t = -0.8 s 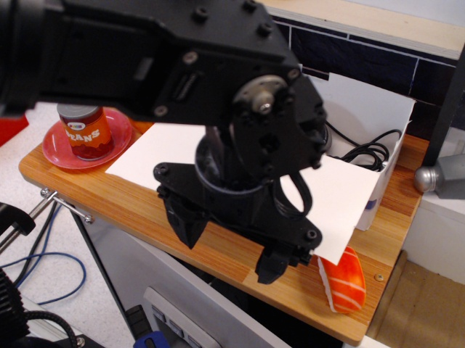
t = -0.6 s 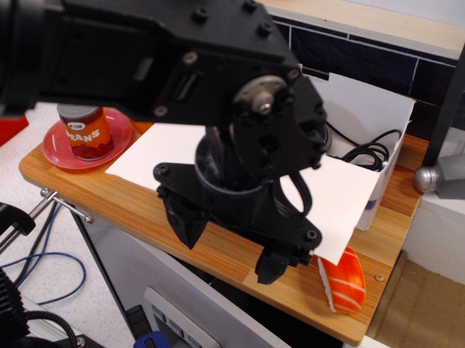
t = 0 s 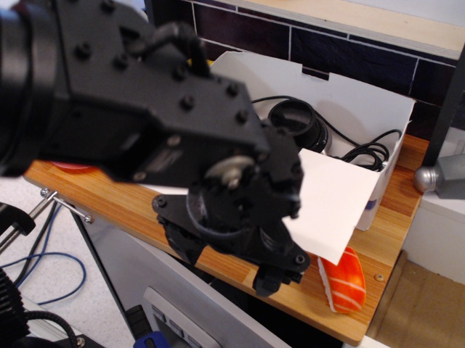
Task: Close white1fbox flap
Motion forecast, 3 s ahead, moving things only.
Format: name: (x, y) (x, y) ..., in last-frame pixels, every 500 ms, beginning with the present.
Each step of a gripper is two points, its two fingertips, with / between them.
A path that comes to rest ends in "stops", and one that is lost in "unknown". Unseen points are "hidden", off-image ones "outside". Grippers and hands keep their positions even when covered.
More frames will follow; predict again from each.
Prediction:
white box flap: (246, 181) (247, 176) (254, 150) (260, 125) (273, 106) (288, 89) (296, 78)
black robot gripper: (192, 265)/(260, 295) (195, 260)/(259, 292) (209, 211)/(274, 246) (224, 162)/(288, 201) (249, 124)/(310, 162) (277, 89)/(332, 126) (294, 67)/(346, 104)

